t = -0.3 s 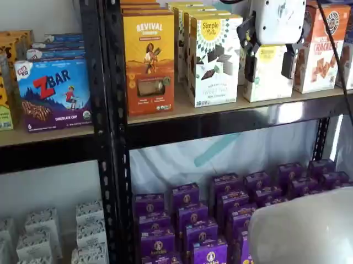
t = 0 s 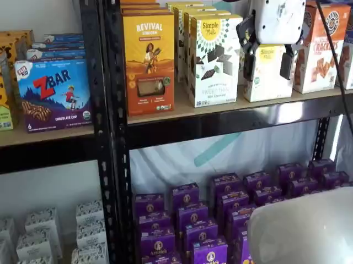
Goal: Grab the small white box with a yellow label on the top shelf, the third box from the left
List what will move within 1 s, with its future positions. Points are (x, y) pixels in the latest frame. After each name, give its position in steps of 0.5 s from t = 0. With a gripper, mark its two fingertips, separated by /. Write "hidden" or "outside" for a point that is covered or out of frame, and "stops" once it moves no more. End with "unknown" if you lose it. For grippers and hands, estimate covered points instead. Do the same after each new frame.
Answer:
robot gripper: (248, 81)/(286, 79) (251, 78)/(287, 74) (255, 61)/(287, 56)

